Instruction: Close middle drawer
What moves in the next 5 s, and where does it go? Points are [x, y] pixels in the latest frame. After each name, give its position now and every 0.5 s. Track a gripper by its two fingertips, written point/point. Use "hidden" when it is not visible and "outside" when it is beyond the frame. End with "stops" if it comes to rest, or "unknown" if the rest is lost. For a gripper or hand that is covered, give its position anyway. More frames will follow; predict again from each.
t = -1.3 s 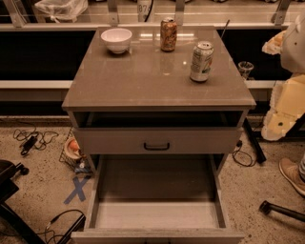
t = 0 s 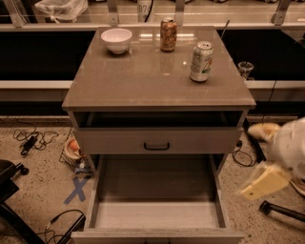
gray drawer with black handle: [157, 199] [157, 199] [157, 199] [157, 199] [157, 199] [157, 199] [157, 198] [157, 196] [157, 192] [157, 184] [157, 176]
robot gripper: [249, 131]/[241, 193] [219, 181]/[212, 206] [201, 213]/[201, 218] [200, 224]/[199, 228] [203, 231]/[202, 235] [205, 235]/[205, 240] [204, 236]/[203, 241] [203, 237]/[202, 242] [198, 231]/[197, 235] [193, 221]/[193, 225] [185, 202]/[185, 206]

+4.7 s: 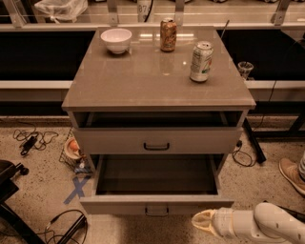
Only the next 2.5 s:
gray drawer with black handle: [157, 180] [157, 173] [156, 166] stops
robot gripper: [193, 219]/[193, 223] [183, 197]/[183, 201] [177, 183]/[177, 187] [178, 185]/[178, 189] [179, 181]/[179, 185] [182, 178]/[182, 181]

